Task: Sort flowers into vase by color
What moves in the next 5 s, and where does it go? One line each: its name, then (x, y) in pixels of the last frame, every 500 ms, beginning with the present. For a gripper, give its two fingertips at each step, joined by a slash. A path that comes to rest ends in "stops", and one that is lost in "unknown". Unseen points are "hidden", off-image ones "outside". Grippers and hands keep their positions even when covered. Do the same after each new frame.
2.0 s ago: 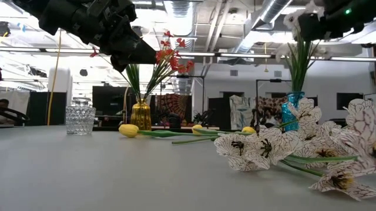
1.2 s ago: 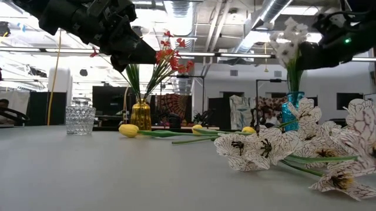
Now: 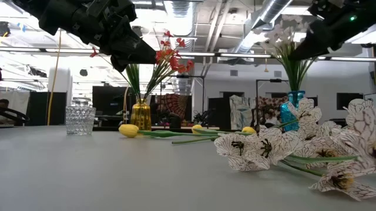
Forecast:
yellow tulip: (240, 133) (240, 133) (240, 133) (240, 133) (240, 133) (240, 133) (240, 133) (225, 128) (193, 93) (177, 29) (180, 2)
robot's left gripper: (155, 61)/(155, 55) (155, 61)/(155, 55) (155, 60)/(155, 55) (155, 60)/(155, 55) (155, 60)/(155, 55) (155, 60)/(155, 55) (155, 61)/(155, 55) (155, 62)/(154, 56) (155, 60)/(155, 54) (165, 37)/(165, 28) (169, 4)/outside
robot's right gripper: (287, 59)/(293, 59) (297, 56)/(301, 57) (299, 58)/(301, 60) (314, 57)/(311, 64) (291, 59)/(290, 69) (272, 103)/(275, 107) (276, 138)/(278, 138) (277, 143)/(278, 143) (251, 114)/(252, 115) (215, 60)/(215, 61) (206, 32)/(206, 33)

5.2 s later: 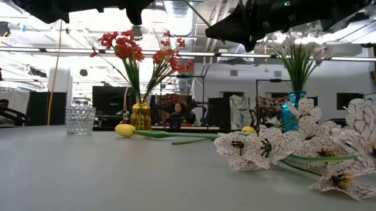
yellow tulip: (183, 1) (189, 1) (189, 1) (189, 1) hidden (101, 5) (89, 15) (79, 25) (76, 32) (73, 43) (71, 57)
robot's left gripper: outside outside outside outside outside outside (88, 12)/(88, 11) (79, 27)/(79, 27) (78, 34)/(78, 34) (75, 39)/(78, 37) (76, 40)/(80, 36)
robot's right gripper: (205, 33)/(206, 34) (205, 29)/(205, 30) (205, 29)/(205, 30) (205, 29)/(205, 30) (204, 27)/(205, 33) (207, 38)/(208, 46) (207, 38)/(208, 46) (207, 41)/(209, 48) stops

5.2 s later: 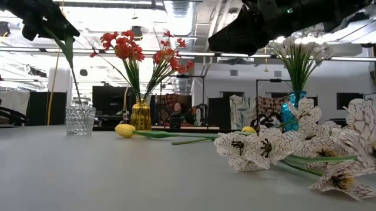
robot's left gripper: (76, 40)/(80, 36) (76, 44)/(79, 38) (64, 62)/(69, 57) (45, 68)/(49, 60) (53, 79)/(55, 68) (72, 81)/(70, 69) (102, 93)/(101, 83) (122, 116)/(122, 107) (125, 124)/(125, 116) (127, 121)/(128, 113) (129, 120)/(130, 112)
robot's right gripper: (208, 42)/(209, 49) (208, 42)/(209, 49) (208, 42)/(210, 49) (208, 42)/(210, 49) (208, 42)/(210, 49) (209, 46)/(210, 53) (210, 85)/(212, 88) (217, 131)/(219, 129) (229, 143)/(231, 140) (225, 138)/(226, 138) (222, 134)/(222, 134)

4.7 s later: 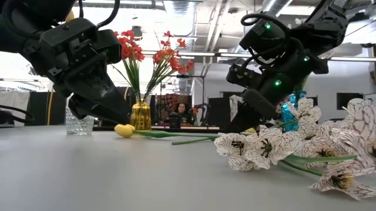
yellow tulip: (177, 135) (174, 133) (174, 134) (175, 134) (176, 133) (174, 129) (160, 109) (147, 89) (144, 65) (143, 50) (142, 49)
robot's left gripper: (127, 121)/(128, 113) (129, 120)/(130, 112) (128, 120)/(130, 112) (128, 120)/(130, 112) (128, 120)/(130, 112) (129, 120)/(130, 112) (141, 103)/(141, 91) (150, 89)/(155, 77) (158, 70)/(164, 57) (159, 61)/(165, 49) (162, 55)/(162, 54)
robot's right gripper: (224, 137)/(225, 137) (221, 134)/(222, 134) (222, 137)/(224, 136) (227, 141)/(228, 139) (228, 141)/(228, 140) (227, 140)/(227, 139) (215, 127)/(215, 127) (193, 96)/(194, 96) (181, 69)/(181, 70) (178, 63)/(179, 64) (178, 63)/(179, 65)

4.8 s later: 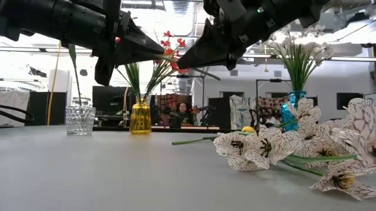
yellow tulip: (73, 63) (73, 63) (73, 63) (71, 64) (68, 66) (66, 67) (66, 68) (67, 69) stops
yellow tulip: (143, 50) (141, 46) (111, 31) (89, 45) (86, 48) (85, 44) (84, 44) (80, 46) (75, 47) (73, 47) (73, 49)
robot's left gripper: (161, 56)/(163, 53) (158, 53)/(158, 53) (123, 41)/(123, 41) (103, 55)/(103, 55) (103, 62)/(103, 62) (100, 57)/(100, 57) (98, 59)/(98, 59) (95, 58)/(95, 58) (85, 59)/(85, 59) stops
robot's right gripper: (179, 64)/(179, 64) (177, 61)/(180, 66) (176, 63)/(181, 71) stops

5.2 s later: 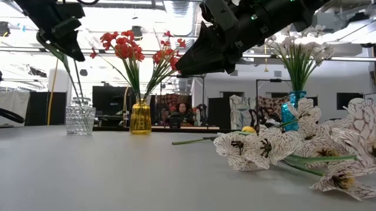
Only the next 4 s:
yellow tulip: (73, 49) (64, 36) (59, 25) (64, 27) (73, 23) (81, 33) (82, 50) (83, 55) (90, 76)
robot's left gripper: (82, 61)/(84, 61) (73, 54)/(76, 52) (78, 51)/(81, 50) (89, 48)/(89, 48) (97, 35)/(97, 35) (98, 41)/(98, 41) (99, 52)/(99, 52) (100, 54)/(101, 55) (94, 52)/(103, 55)

